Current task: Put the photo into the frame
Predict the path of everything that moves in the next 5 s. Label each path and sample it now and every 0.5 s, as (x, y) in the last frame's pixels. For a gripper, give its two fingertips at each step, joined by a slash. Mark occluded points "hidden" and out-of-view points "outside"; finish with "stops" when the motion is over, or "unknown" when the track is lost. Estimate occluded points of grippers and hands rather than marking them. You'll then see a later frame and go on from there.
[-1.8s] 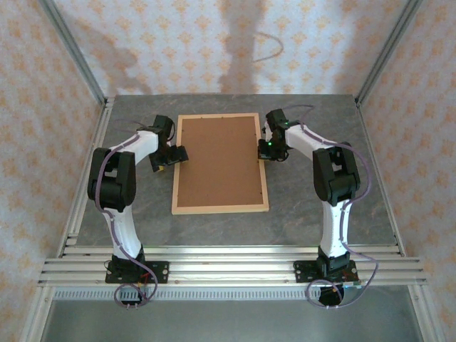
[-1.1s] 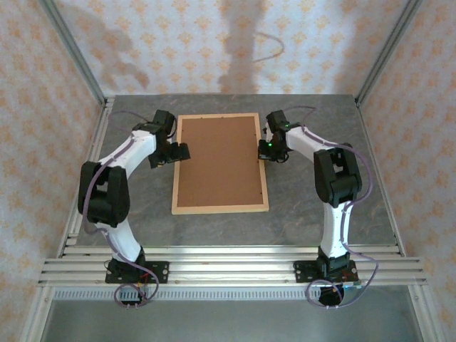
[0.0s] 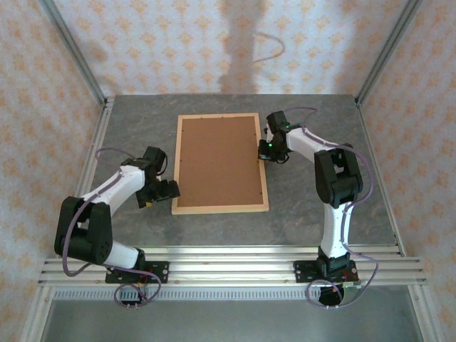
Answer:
wooden picture frame with brown backing: (219, 162) (219, 162) (221, 162) (222, 161) (223, 161) (223, 162) (224, 162) (225, 162) (228, 161) (250, 149) (250, 149)
robot's left gripper: (151, 203)/(174, 197) (154, 204)/(176, 197) (160, 204)/(182, 198) (164, 205)/(186, 199) (163, 195)/(186, 191) (161, 182)/(183, 173) (170, 188)/(189, 177) (172, 188)/(191, 177) (177, 175)/(196, 165) (174, 143)/(193, 133) (185, 175)/(203, 163)
robot's right gripper: (261, 158)/(263, 158) (261, 158)/(263, 158) (262, 157)/(264, 158) (263, 157)/(264, 157) (264, 157)/(267, 157) (264, 151)/(274, 153) (261, 175)/(279, 178) (251, 191)/(269, 194) (244, 202)/(261, 203) (245, 169)/(263, 171) (279, 122)/(299, 124)

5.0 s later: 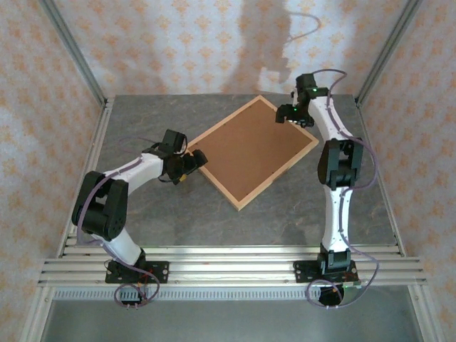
wooden picture frame with brown backing: (250, 149) (244, 155) (237, 161) (231, 164) (227, 165) stops
robot's left gripper: (185, 175)/(203, 163) (185, 171)/(203, 158) (183, 169)/(202, 157) (170, 160)/(190, 149) (163, 163)/(183, 154) (161, 170)/(175, 166) (162, 170)/(173, 166) (163, 170)/(174, 167) stops
robot's right gripper: (280, 121)/(299, 124) (285, 131)/(303, 133) (282, 155)/(299, 160) (269, 176)/(287, 181) (280, 143)/(295, 146) (280, 142)/(291, 143) (278, 143)/(289, 145) (277, 144)/(289, 146) (275, 145)/(291, 145) (272, 147)/(292, 147) (271, 147)/(291, 147)

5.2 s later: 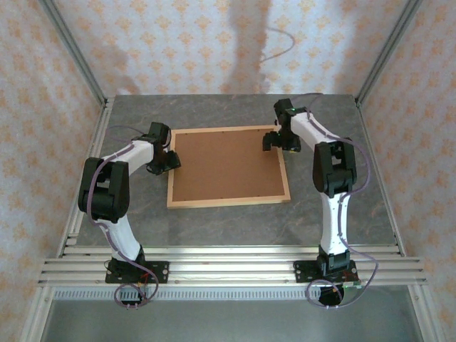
robot's left gripper: (166, 170)/(176, 166) (166, 170)/(176, 166) (166, 170)/(176, 166) (166, 170)/(176, 166) (167, 170)/(177, 166) (168, 170)/(178, 166) (167, 170)/(177, 166) (162, 165)/(178, 159) (156, 163)/(172, 155) (151, 148)/(167, 140) (149, 146)/(166, 141)
robot's right gripper: (269, 150)/(289, 151) (283, 160)/(305, 162) (284, 165)/(305, 168) (282, 163)/(302, 166) (279, 164)/(299, 168) (276, 165)/(298, 167) (277, 164)/(299, 166) (281, 157)/(296, 159) (277, 157)/(286, 159) (281, 157)/(282, 158) (281, 157)/(282, 158)

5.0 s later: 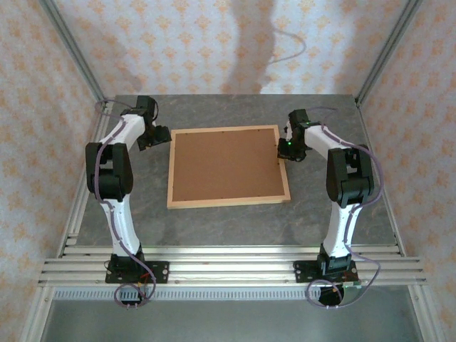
robot's left gripper: (149, 146)/(166, 141) (153, 154)/(169, 149) (157, 153)/(173, 149) (158, 153)/(175, 150) (162, 154)/(179, 152) (165, 154)/(183, 152) (158, 145)/(178, 140) (152, 179)/(172, 172) (150, 194)/(170, 187) stops

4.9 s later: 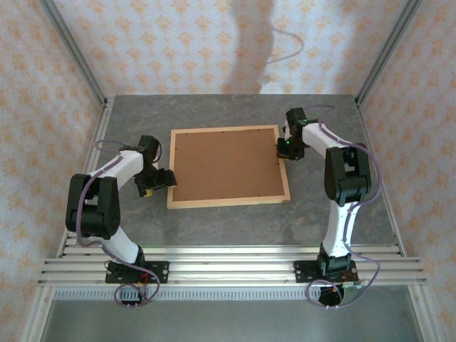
wooden picture frame with brown backing: (227, 165) (227, 165) (227, 165) (227, 165) (228, 162) (229, 160) (229, 160) (231, 160) (239, 161) (247, 161) (252, 161)
robot's left gripper: (152, 193)/(172, 187) (158, 194)/(178, 188) (158, 192)/(179, 187) (166, 188)/(187, 181) (179, 197)/(197, 188) (178, 149)/(199, 139) (172, 121)/(192, 114) (174, 131)/(193, 125) (175, 145)/(193, 137) (191, 165)/(208, 153) (190, 166)/(204, 151)
robot's right gripper: (281, 158)/(282, 158) (280, 158)/(282, 158) (280, 158)/(282, 158) (280, 156)/(282, 156) (273, 140)/(280, 141) (279, 139)/(301, 146) (266, 179)/(288, 190) (259, 169)/(277, 185) (264, 157)/(283, 171) (278, 147)/(297, 159) (262, 145)/(285, 148)

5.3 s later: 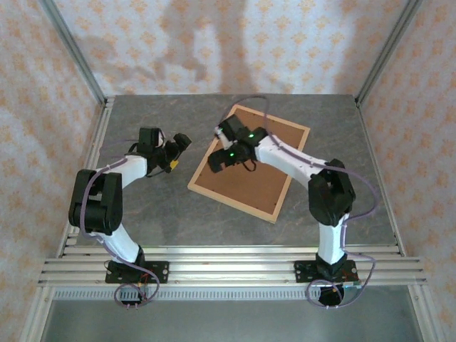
wooden picture frame with brown backing: (252, 161) (252, 161) (251, 161) (251, 160) (251, 158) (254, 159) (257, 162) (260, 163) (261, 163) (263, 160) (263, 159)
robot's left gripper: (178, 160)/(190, 143) (175, 166)/(188, 149) (167, 165)/(179, 147) (166, 169)/(179, 151) (169, 177)/(181, 159) (181, 177)/(191, 161) (184, 177)/(194, 161) stops
robot's right gripper: (215, 165)/(237, 155) (200, 202)/(212, 181) (203, 202)/(212, 181) (206, 187)/(206, 187) (205, 187)/(205, 187) (206, 187)/(206, 187) (211, 193)/(211, 193) (219, 203)/(225, 191) (214, 205)/(224, 183) (217, 193)/(218, 189) (216, 189)/(216, 189)

